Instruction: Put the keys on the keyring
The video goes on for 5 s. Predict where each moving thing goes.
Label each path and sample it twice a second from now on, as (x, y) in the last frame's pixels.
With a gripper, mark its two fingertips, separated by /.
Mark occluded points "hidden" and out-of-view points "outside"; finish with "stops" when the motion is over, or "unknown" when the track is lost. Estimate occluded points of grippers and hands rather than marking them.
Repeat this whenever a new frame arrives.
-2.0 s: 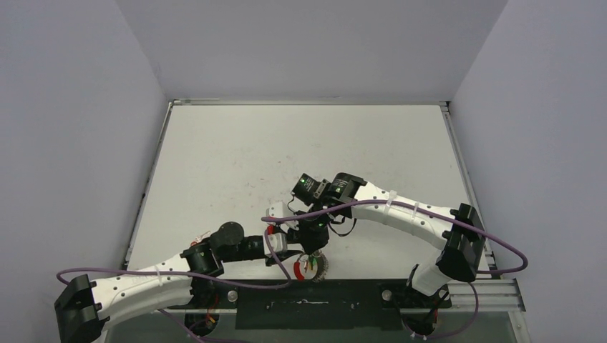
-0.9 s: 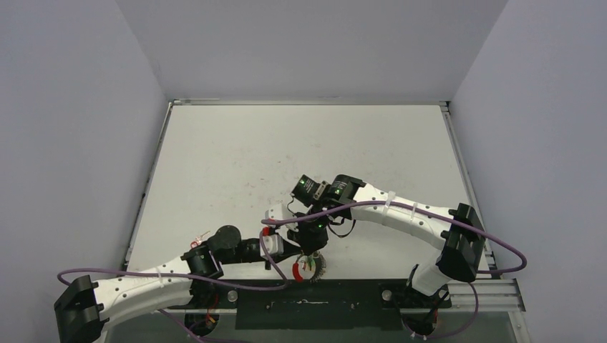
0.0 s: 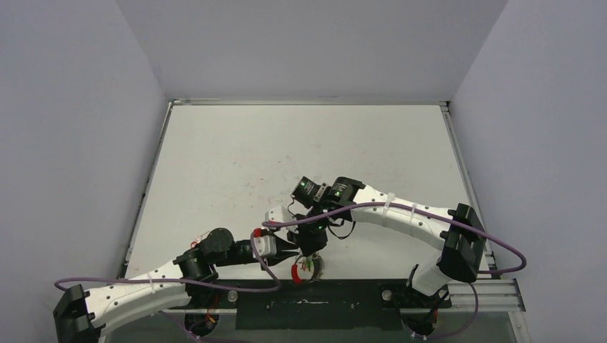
large metal keyring with red grip: (307, 268) (307, 266) (308, 266) (310, 265) (311, 265) (309, 263) (307, 262) (305, 259) (310, 248) stops
key with red tag: (304, 265) (304, 263) (305, 263) (307, 263) (308, 262) (306, 258) (304, 257) (302, 252) (291, 227) stops
key with green tag: (308, 263) (309, 262) (309, 262) (311, 261) (312, 261) (306, 255) (304, 253) (301, 250) (298, 237) stops
robot's left gripper: (299, 247)/(299, 252) (299, 244)/(300, 252) (303, 245)/(303, 249) (304, 244)/(304, 247) (306, 245)/(306, 247) (299, 240)/(299, 242) (296, 238)/(297, 239) (296, 237)/(296, 239) (295, 237)/(295, 239) (276, 226)/(288, 236) (264, 230)/(283, 232)
robot's right gripper: (304, 255)/(304, 253) (305, 253)/(305, 250) (306, 253)/(305, 251) (307, 252)/(307, 250) (309, 252)/(308, 250) (304, 245)/(304, 234) (302, 241)/(303, 230) (297, 239)/(297, 234) (303, 239)/(304, 228) (304, 233)/(310, 218) (323, 197)/(349, 184)

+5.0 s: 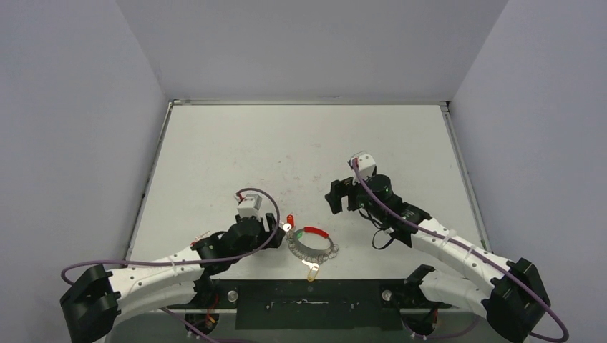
large metal keyring with red grip: (312, 244) (304, 250) (298, 255) (298, 255) (298, 255) (298, 255) (298, 255) (298, 255) (297, 255) (297, 251) (294, 237)
key with yellow tag: (312, 271) (308, 278) (305, 283) (305, 283) (305, 283) (305, 283) (305, 283) (305, 283) (305, 283) (304, 282) (293, 260)
key with green tag: (300, 234) (295, 238) (291, 241) (291, 241) (291, 241) (291, 241) (291, 242) (291, 243) (289, 243) hidden hidden
robot's left gripper: (265, 230)/(283, 231) (279, 229)/(293, 227) (298, 218)/(305, 217) (288, 207)/(301, 208) (280, 228)/(292, 233) (279, 229)/(289, 233) (277, 229)/(286, 231) (279, 231)/(287, 231) (279, 233)/(283, 233) (278, 232)/(280, 232) (280, 213)/(282, 214)
robot's right gripper: (325, 197)/(351, 185) (322, 232)/(337, 228) (307, 255)/(317, 253) (300, 226)/(312, 223) (323, 213)/(338, 213) (324, 220)/(339, 221) (324, 223)/(339, 223) (324, 224)/(339, 225) (324, 225)/(339, 225) (324, 226)/(340, 225) (322, 204)/(340, 196)

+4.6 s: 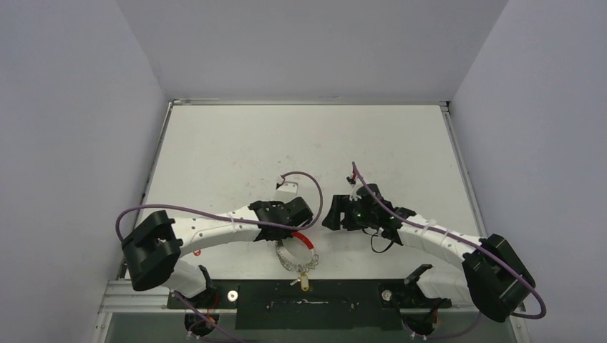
large metal keyring with red grip: (297, 250) (293, 232) (293, 232) (297, 235) (296, 233) (295, 236) (299, 244) stops
key with yellow tag: (303, 281) (289, 252) (285, 240) (289, 240) (293, 236) (294, 240) (297, 247) (296, 246) (298, 246) stops
key with red tag: hidden (301, 228) (301, 239) (302, 238) (301, 235) (301, 238) (302, 244) stops
robot's left gripper: (278, 227)/(280, 228) (282, 210)/(283, 210) (292, 211)/(293, 213) (298, 212)/(300, 213) (295, 207)/(297, 208) (292, 211)/(294, 213) (297, 221)/(298, 222) (299, 223)/(300, 225) (300, 224)/(300, 226) (300, 223)/(300, 225) (293, 217)/(300, 232)
robot's right gripper: (323, 223)/(341, 222) (322, 202)/(340, 191) (317, 204)/(329, 186) (308, 213)/(314, 199) (311, 214)/(320, 197) (305, 218)/(309, 208) (302, 222)/(305, 211) (301, 232)/(302, 222) (300, 230)/(301, 225) (298, 229)/(298, 226) (305, 228)/(305, 225)

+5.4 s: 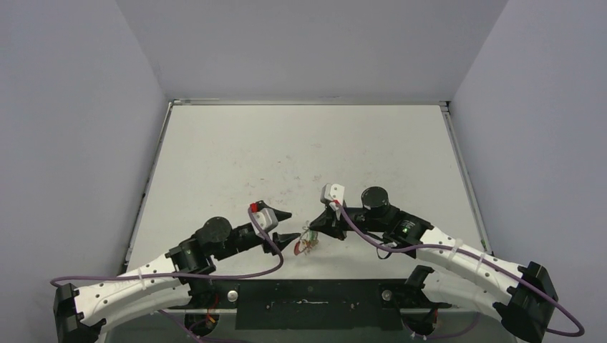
key with yellow tag: (308, 245) (306, 246) (306, 247) (305, 249) (302, 246) (300, 245) (297, 245) (295, 245) (293, 246) hidden hidden
robot's left gripper: (292, 215)/(300, 232) (297, 222)/(300, 239) (307, 226)/(309, 235) (308, 231)/(308, 233) (302, 229)/(303, 231) (299, 226)/(300, 228) (298, 224)/(298, 226) (298, 223)/(299, 225) (294, 222)/(295, 224) (304, 220)/(305, 222) (307, 205)/(318, 220)
robot's right gripper: (309, 227)/(310, 225) (310, 231)/(310, 229) (309, 232)/(309, 230) (309, 232)/(309, 230) (308, 227)/(309, 225) (307, 227)/(307, 224) (303, 224)/(304, 222) (302, 227)/(304, 219) (306, 230)/(314, 204) (316, 221)/(335, 201) (326, 221)/(349, 213)

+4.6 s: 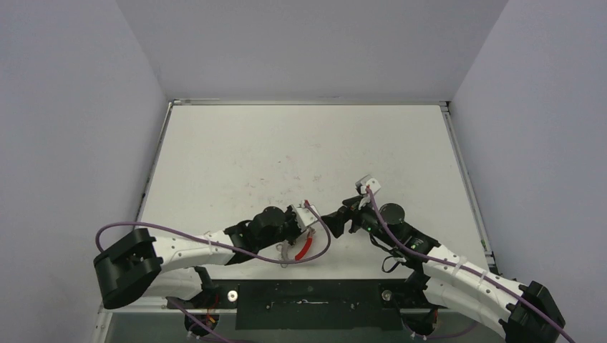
key with red tag: (309, 236) (311, 234) (311, 233) (310, 236) (308, 240) (307, 241) (307, 242) (306, 248) (302, 253) (300, 254) (290, 260)
robot's left gripper: (309, 219)/(310, 222) (300, 204)/(314, 218) (268, 240)/(282, 244) (277, 242)/(282, 243) (278, 226)/(279, 227) (273, 230)/(282, 233) (277, 242)/(279, 242) (279, 227)/(281, 228) (278, 209)/(290, 216) (266, 242)/(275, 244) (276, 232)/(281, 233)
robot's right gripper: (321, 217)/(343, 201) (325, 227)/(348, 219) (311, 228)/(329, 221) (314, 232)/(319, 230) (314, 240)/(318, 239) (311, 235)/(322, 230) (312, 237)/(315, 236) (310, 253)/(313, 253) (302, 254)/(316, 249) (310, 243)/(322, 240) (299, 260)/(306, 257)

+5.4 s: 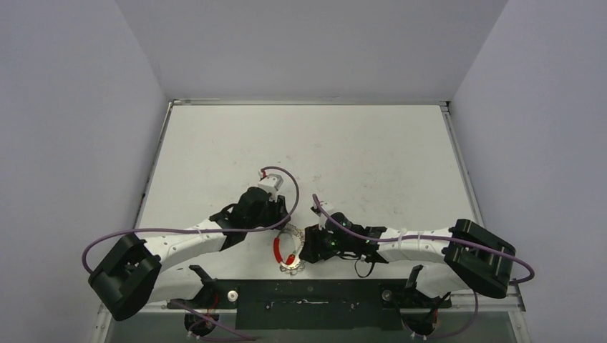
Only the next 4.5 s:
key with yellow tag: (303, 234) (297, 230) (293, 226) (293, 221) (292, 217) stops
robot's left gripper: (281, 214)/(289, 217) (269, 237)/(277, 239) (274, 232)/(279, 232) (271, 226)/(281, 228) (262, 235)/(272, 235) (261, 242)/(272, 241) stops
robot's right gripper: (300, 256)/(311, 251) (296, 246)/(300, 243) (294, 227)/(296, 226) (299, 220)/(313, 214) (300, 260)/(308, 255) (290, 263)/(299, 259) (276, 269)/(282, 265) (293, 259)/(299, 252) (299, 269)/(304, 255) (298, 266)/(306, 249)

